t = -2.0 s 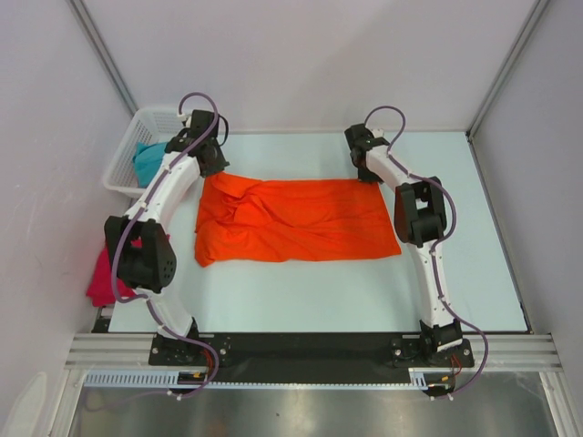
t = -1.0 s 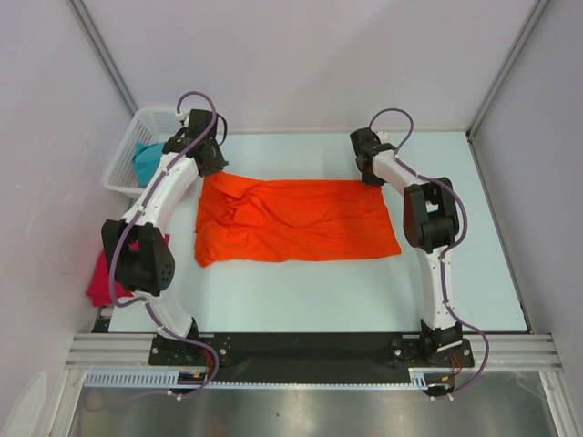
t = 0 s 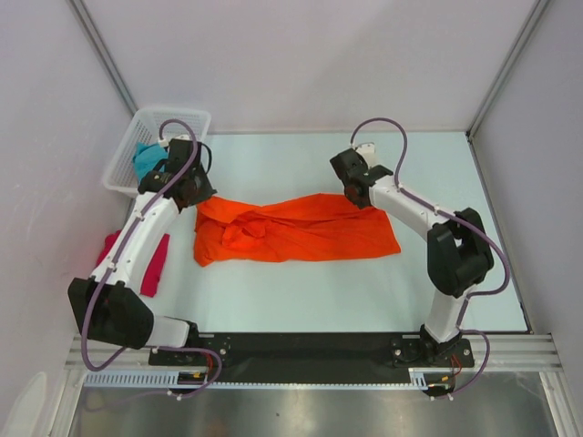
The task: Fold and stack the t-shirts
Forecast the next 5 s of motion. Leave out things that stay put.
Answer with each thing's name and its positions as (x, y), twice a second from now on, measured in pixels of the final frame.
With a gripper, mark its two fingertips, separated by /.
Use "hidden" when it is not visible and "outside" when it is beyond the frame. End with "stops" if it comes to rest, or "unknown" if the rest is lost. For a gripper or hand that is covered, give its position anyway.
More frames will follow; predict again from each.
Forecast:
robot's left gripper: (205, 195)/(205, 195) (207, 207)/(207, 207) (202, 235)/(214, 231) (194, 238)/(221, 228) (195, 237)/(223, 227) (201, 244)/(227, 234) (203, 248)/(226, 235) (206, 250)/(226, 233) (184, 228)/(200, 207) (190, 209)/(208, 190) (157, 191)/(184, 172)
robot's right gripper: (374, 198)/(374, 198) (380, 210)/(380, 210) (385, 218)/(385, 218) (391, 223)/(396, 224) (388, 226)/(393, 227) (380, 222)/(386, 222) (365, 202)/(371, 202) (369, 197)/(375, 197) (367, 189)/(374, 189) (359, 183)/(366, 183) (276, 207)/(287, 206)

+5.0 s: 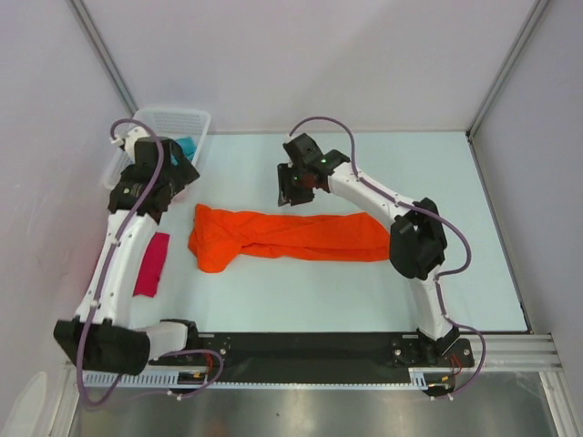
robot's left gripper: (161, 190)/(188, 171) (145, 221)/(174, 201) (143, 221)/(174, 201) (144, 223)/(176, 204) (148, 225)/(179, 206) (155, 228)/(186, 210) (158, 230)/(189, 212) (164, 231)/(195, 214) stops
robot's right gripper: (280, 205)/(290, 204) (239, 237)/(249, 236) (246, 230)/(257, 231) (278, 201)/(288, 204) (303, 189)/(315, 192) (360, 191)/(372, 198) (369, 205)/(382, 211) (393, 210)/(406, 216) (384, 209)/(399, 215) (381, 203)/(396, 209) (375, 220)/(391, 225)

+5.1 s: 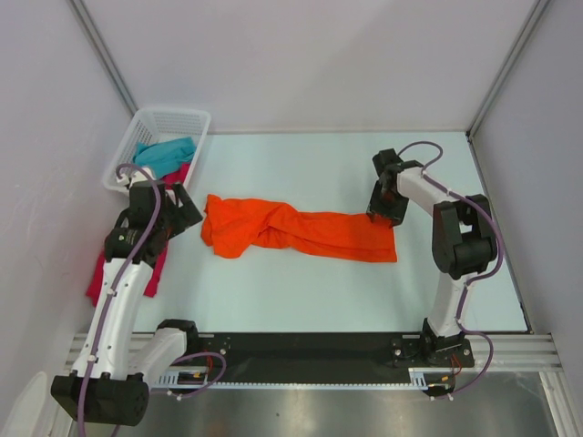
orange t-shirt: (292, 229) (292, 231) (292, 238) (293, 245) (293, 250) (293, 253) (293, 253) (293, 253) (294, 253) (298, 251) (312, 235)
robot's left gripper: (163, 229)/(194, 212) (159, 230)/(190, 212) (163, 229)/(193, 211) (161, 231)/(190, 213) (162, 232)/(192, 215) (159, 235)/(189, 217) (154, 236)/(184, 218) stops
robot's right gripper: (374, 221)/(390, 226) (381, 233)/(381, 233) (375, 260)/(375, 260) (362, 290)/(362, 290) (334, 281)/(347, 282) (284, 228)/(298, 226) (270, 197)/(289, 199) (262, 203)/(279, 206) (251, 205)/(265, 208) (256, 220)/(256, 220) (320, 174)/(320, 174)

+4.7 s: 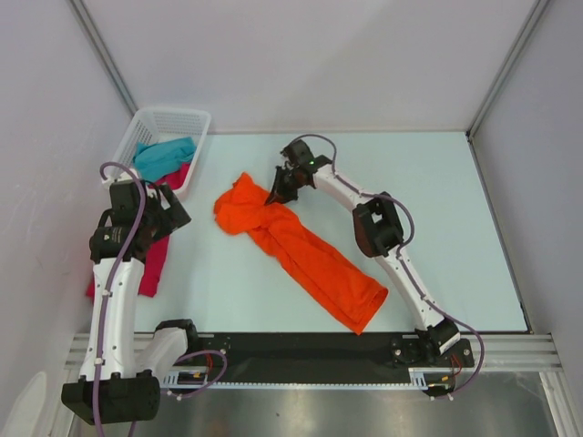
orange t-shirt: (299, 250) (319, 226) (326, 218) (326, 218) (326, 218) (326, 218) (326, 218) (326, 218) (326, 218) (324, 218) (319, 221)
robot's left gripper: (153, 233)/(184, 215) (154, 233)/(185, 215) (173, 240)/(201, 223) (248, 259)/(276, 254) (289, 280)/(316, 282) (310, 290)/(337, 295) (307, 287)/(335, 291) (310, 283)/(323, 284) (316, 284)/(322, 284) (312, 287)/(312, 287) (302, 280)/(302, 280)
robot's right gripper: (270, 205)/(270, 205) (331, 167)/(334, 169) (347, 158)/(361, 165) (348, 192)/(365, 198) (346, 241)/(364, 246) (344, 269)/(362, 273) (348, 274)/(367, 279) (350, 282)/(369, 287) (346, 284)/(363, 288) (349, 287)/(349, 287) (342, 294)/(342, 294)

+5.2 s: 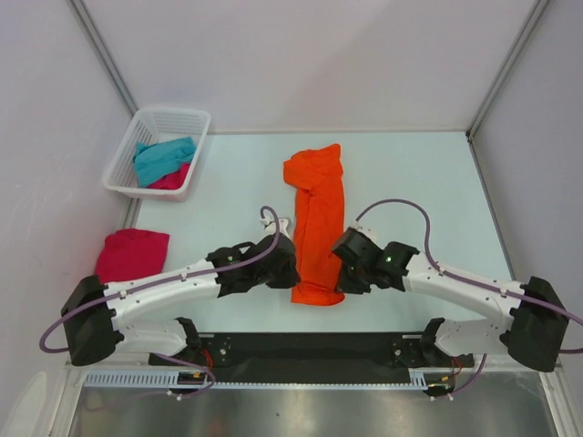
orange t-shirt: (317, 223) (316, 207) (315, 200) (315, 197) (316, 192) stops
robot's left gripper: (298, 278)/(298, 278) (292, 234)/(292, 234) (301, 221)/(301, 221) (300, 213)/(300, 213) (300, 209)/(300, 209) (284, 209)/(306, 204) (273, 205)/(297, 200) (262, 235)/(286, 230) stops
robot's right gripper: (338, 289)/(338, 289) (331, 236)/(331, 236) (336, 226)/(336, 226) (334, 221)/(334, 221) (334, 214)/(334, 214) (333, 202)/(340, 203) (333, 180)/(341, 181) (315, 221)/(323, 221) (319, 225)/(327, 225) (322, 213)/(330, 213) (321, 191)/(328, 192)

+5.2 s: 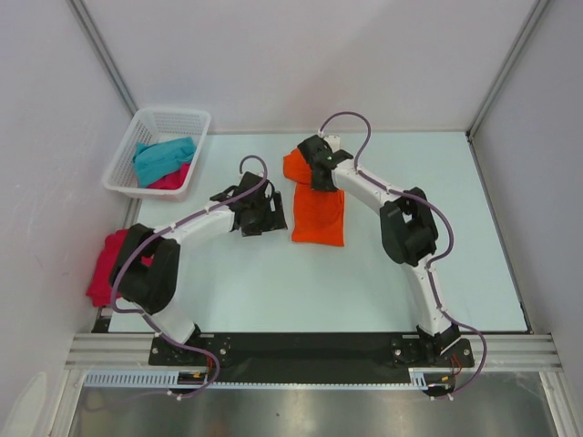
robot's left gripper: (262, 232)/(286, 227) (259, 239)/(283, 235) (283, 251)/(304, 254) (286, 249)/(309, 256) (275, 238)/(297, 234) (287, 233)/(299, 220) (289, 238)/(300, 225) (290, 238)/(300, 225) (297, 236)/(308, 223) (297, 236)/(308, 223) (301, 237)/(301, 237)
robot's right gripper: (322, 188)/(329, 188) (343, 199)/(352, 199) (332, 235)/(343, 237) (329, 247)/(340, 250) (333, 240)/(344, 243) (339, 240)/(350, 243) (338, 241)/(349, 245) (337, 237)/(347, 242) (338, 234)/(349, 238) (334, 233)/(344, 237) (337, 234)/(337, 234)

